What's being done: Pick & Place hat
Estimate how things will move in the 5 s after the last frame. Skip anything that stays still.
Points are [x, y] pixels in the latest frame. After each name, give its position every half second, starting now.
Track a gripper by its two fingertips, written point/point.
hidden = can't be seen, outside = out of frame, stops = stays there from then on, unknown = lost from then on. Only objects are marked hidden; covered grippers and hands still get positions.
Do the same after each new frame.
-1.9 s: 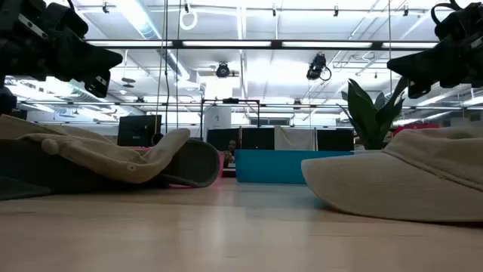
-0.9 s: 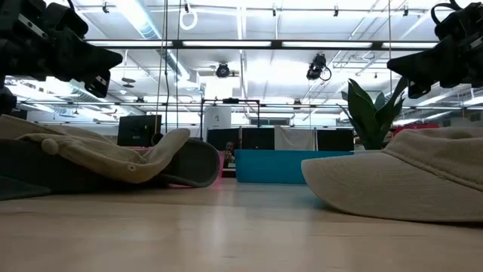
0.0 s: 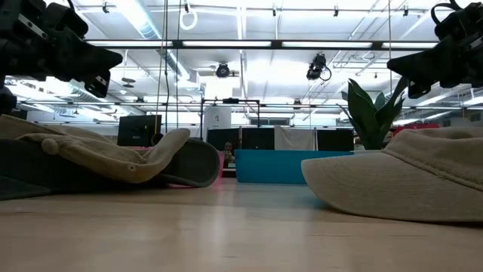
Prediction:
robot's left gripper: [121, 58]/[121, 57] [126, 61]/[125, 61] [131, 63]/[130, 63] [125, 27]/[126, 26] outside outside [163, 22]/[172, 9] [170, 14]/outside [169, 28]/[179, 9] [126, 74]/[145, 62] [99, 105]/[121, 96]
robot's right gripper: [387, 65]/[387, 65] [387, 61]/[387, 62] [384, 70]/[384, 71] [376, 44]/[376, 44] outside outside outside outside outside outside outside

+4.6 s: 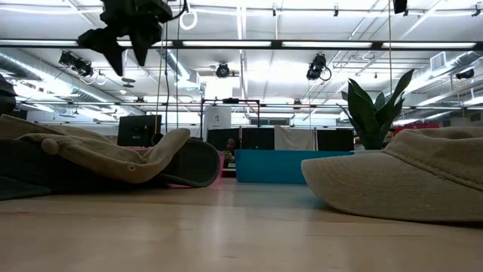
tan baseball cap: [92, 149] [93, 149] [93, 149] [98, 145] [123, 117] [188, 64] [220, 35] hidden hidden hidden hidden
robot's left gripper: [121, 76]/[140, 66] [97, 113]/[119, 104] [86, 143]/[110, 134] [98, 136]/[100, 135] [137, 79]/[138, 78] [174, 29]/[174, 28] outside outside outside outside outside

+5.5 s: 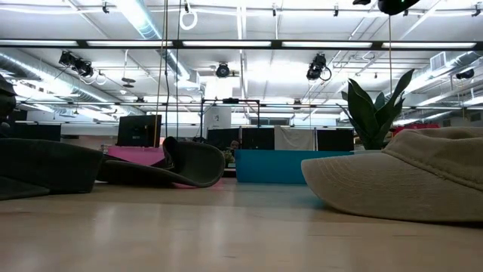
tan baseball cap: hidden hidden hidden [282, 3] [282, 19] [282, 35] [283, 64] [283, 96] [285, 120] [288, 131] [291, 137]
robot's left gripper: outside outside outside outside [206, 3]/outside stops
robot's right gripper: outside outside outside outside outside outside [271, 24]/[271, 24] [268, 71]/[268, 71] [269, 94]/[269, 94] [271, 106]/[271, 106] [275, 113]/[275, 113]

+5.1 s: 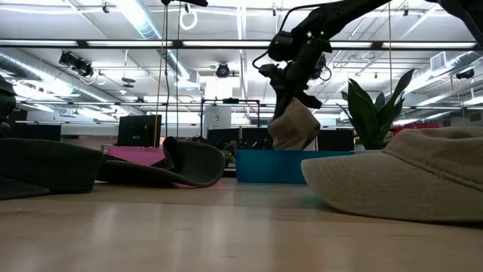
tan baseball cap: [291, 138] [289, 141] [294, 145] [300, 149] [305, 152] [308, 151] [310, 150] stops
robot's left gripper: [207, 4]/outside [207, 4]/outside [207, 4]/outside [207, 4]/outside [207, 4]/outside [207, 4]/outside [207, 4]/outside [207, 4]/outside [208, 4]/outside [219, 13]/[223, 4] [227, 16]/[230, 6]
robot's right gripper: [275, 116]/[275, 116] [272, 123]/[272, 123] [275, 126]/[275, 126] [288, 150]/[288, 150] [306, 148]/[306, 148] [311, 150]/[311, 150] [311, 150]/[320, 149] [299, 107]/[315, 112] [340, 2]/[340, 29] [409, 11]/[409, 15] outside

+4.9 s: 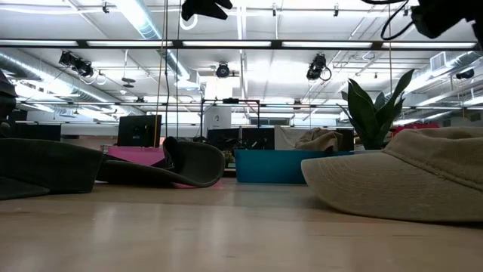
tan baseball cap: [419, 175] [419, 175] [419, 175] [419, 175] [416, 176] [432, 138] [437, 73] [351, 14] [331, 2] hidden hidden
robot's left gripper: [227, 16]/[230, 6] [228, 14]/[232, 4] [231, 10]/[234, 1] [234, 4]/outside outside outside outside outside [246, 11]/outside [274, 9]/outside outside

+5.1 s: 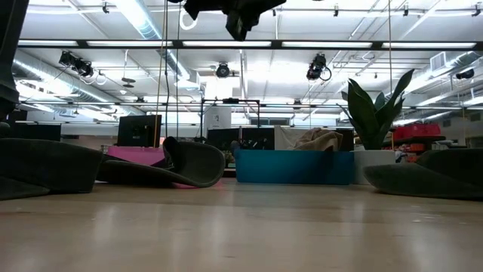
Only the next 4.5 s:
tan baseball cap: hidden hidden [308, 0] [311, 0] [309, 7] [291, 48] [275, 93] [292, 117] [302, 126] [301, 135]
robot's left gripper: outside outside outside outside outside [261, 22]/[261, 21] [245, 62]/[245, 61] [274, 84]/[275, 84] [284, 87]/[284, 86] [277, 108]/[278, 107]

